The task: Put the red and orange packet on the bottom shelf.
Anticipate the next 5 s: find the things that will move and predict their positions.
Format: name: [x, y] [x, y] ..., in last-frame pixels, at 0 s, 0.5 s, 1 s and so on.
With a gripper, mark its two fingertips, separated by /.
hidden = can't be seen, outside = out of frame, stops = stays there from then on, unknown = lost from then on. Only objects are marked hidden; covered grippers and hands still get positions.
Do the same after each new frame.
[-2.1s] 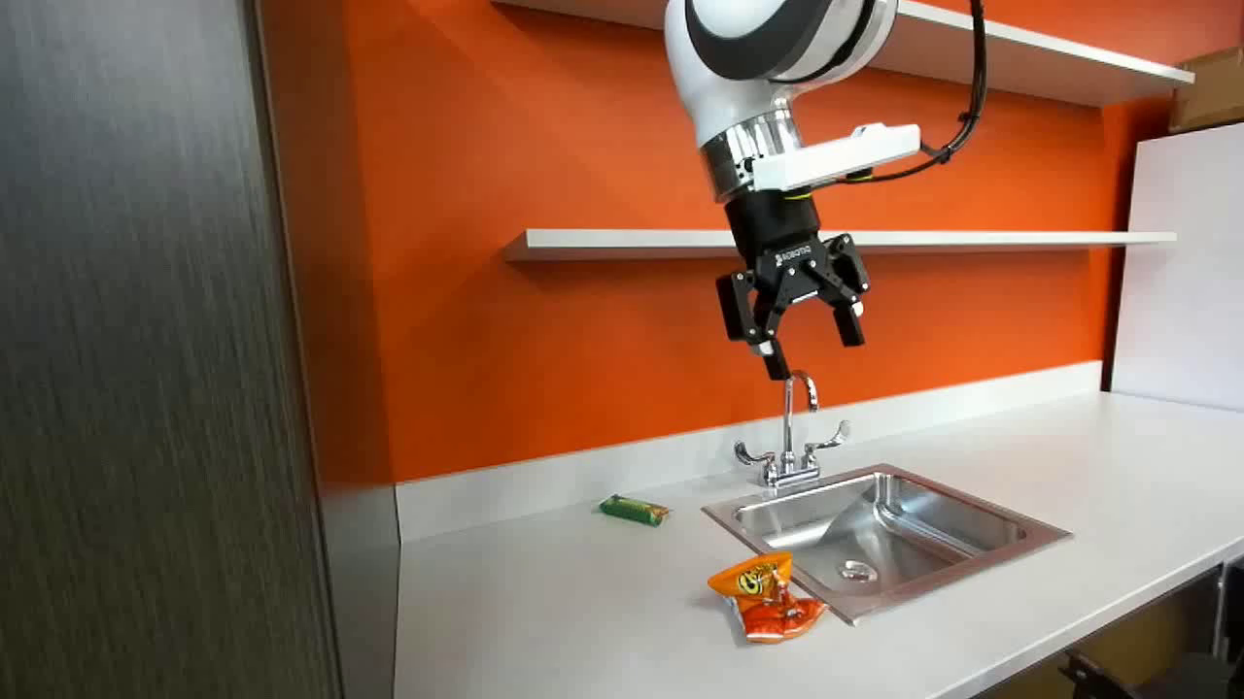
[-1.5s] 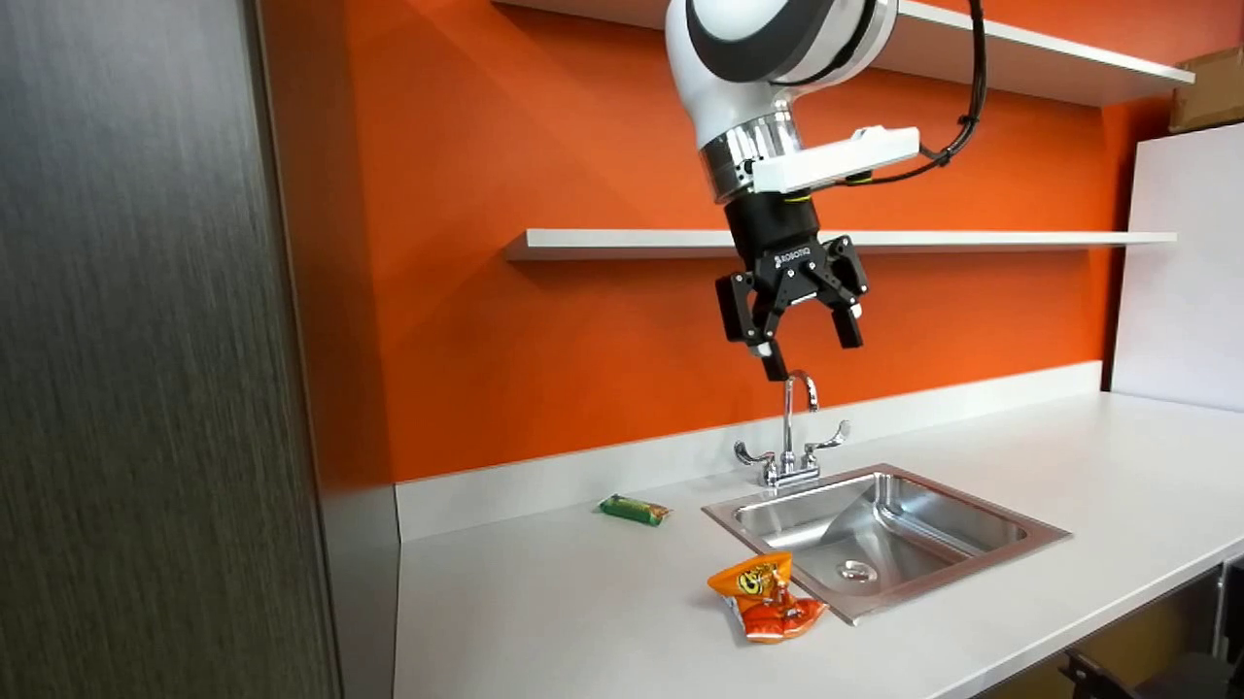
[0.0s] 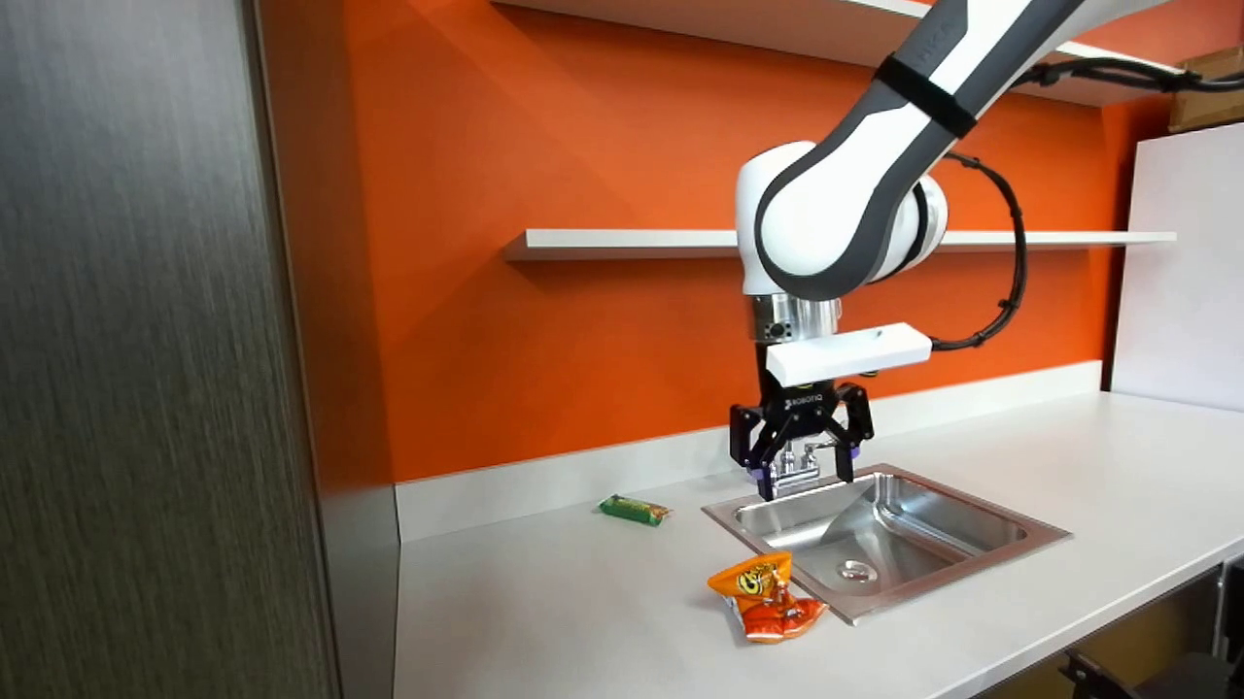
red and orange snack packet: [768, 596] [768, 596] [768, 596] [768, 596] [768, 596] [770, 595] [774, 594] [773, 593] [759, 578] [733, 534] [704, 458]
gripper: [840, 478]/[770, 496] [847, 514]/[779, 534] [846, 549]/[782, 571] [828, 564]/[767, 587] [817, 576]/[757, 599] [812, 579]/[756, 601] [793, 592]/[769, 602] [780, 592]/[778, 593] [767, 583]/[766, 583] [738, 539]/[736, 539] [707, 464]/[706, 465]

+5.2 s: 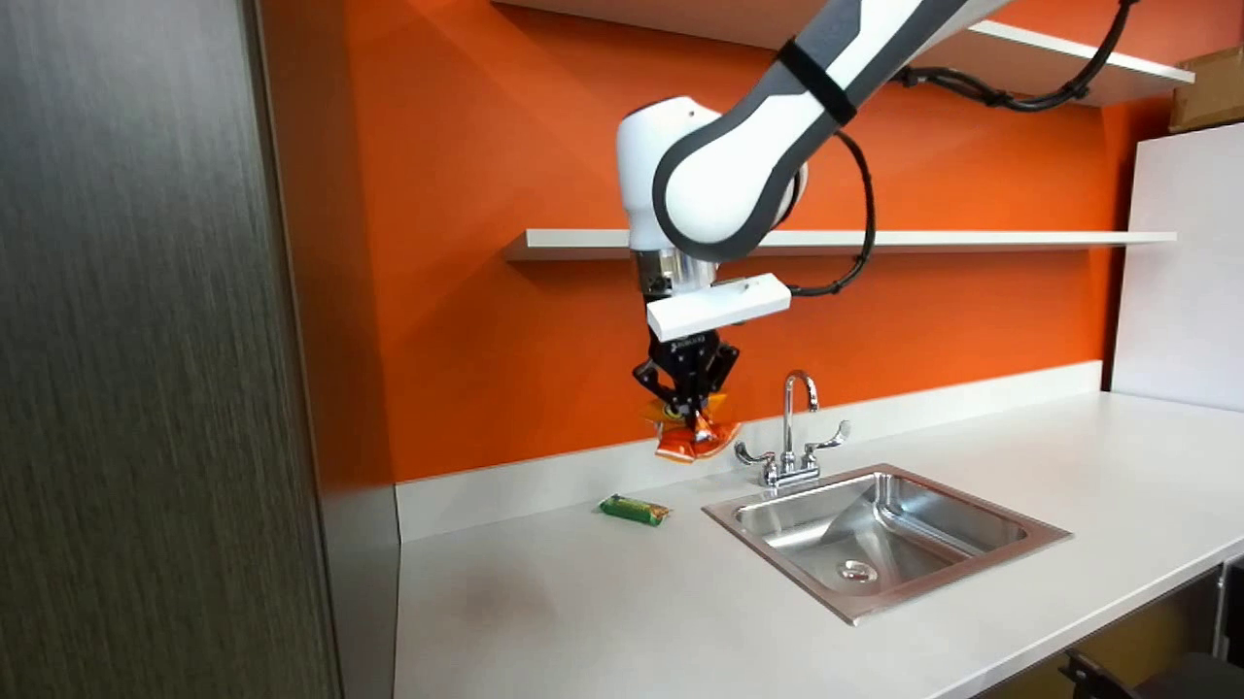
red and orange snack packet: [692, 427] [664, 325] [645, 244] [633, 192] [629, 188] [626, 200] [624, 210] stops
gripper: [695, 425]/[693, 426] [667, 322]/[666, 322] [648, 240]/[647, 240] [637, 185]/[636, 185] [634, 186]/[633, 186] [634, 205]/[633, 206] [633, 210]/[623, 212] [646, 197]/[608, 206] [652, 182]/[601, 194] [659, 151]/[604, 165] [700, 146]/[637, 166]

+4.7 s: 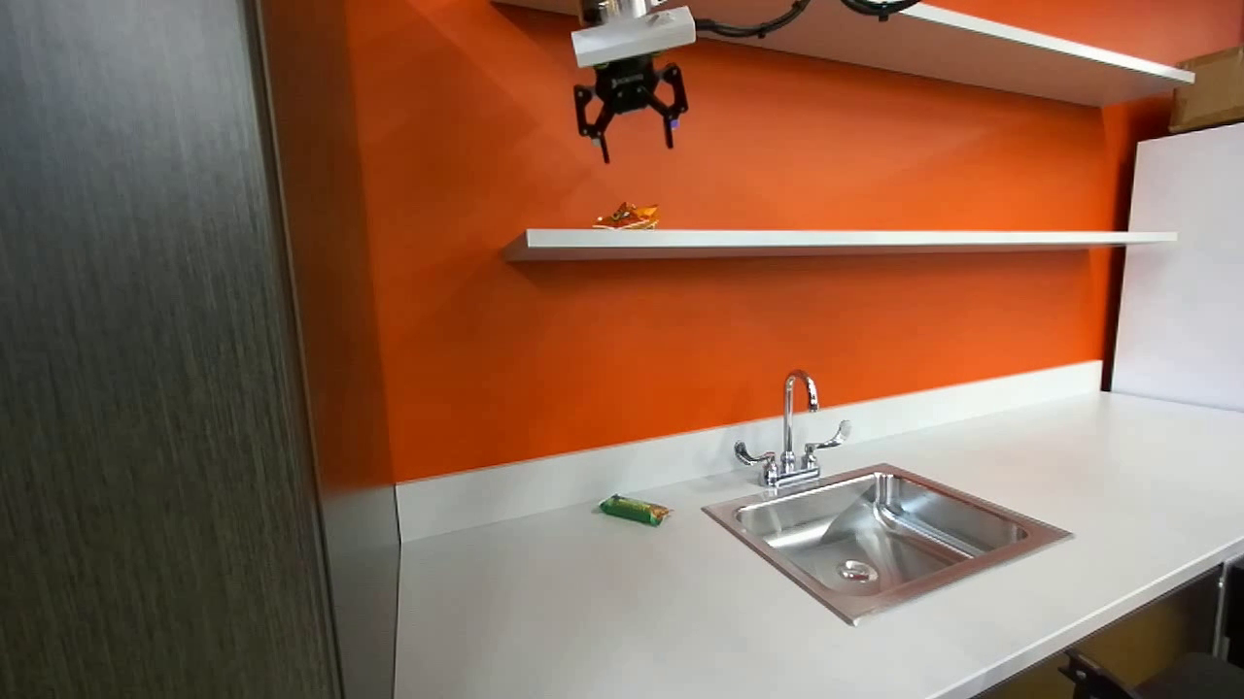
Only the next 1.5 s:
gripper: [667, 145]/[610, 160] [720, 153]/[655, 175] [771, 212]/[702, 239] [818, 301]/[758, 333]

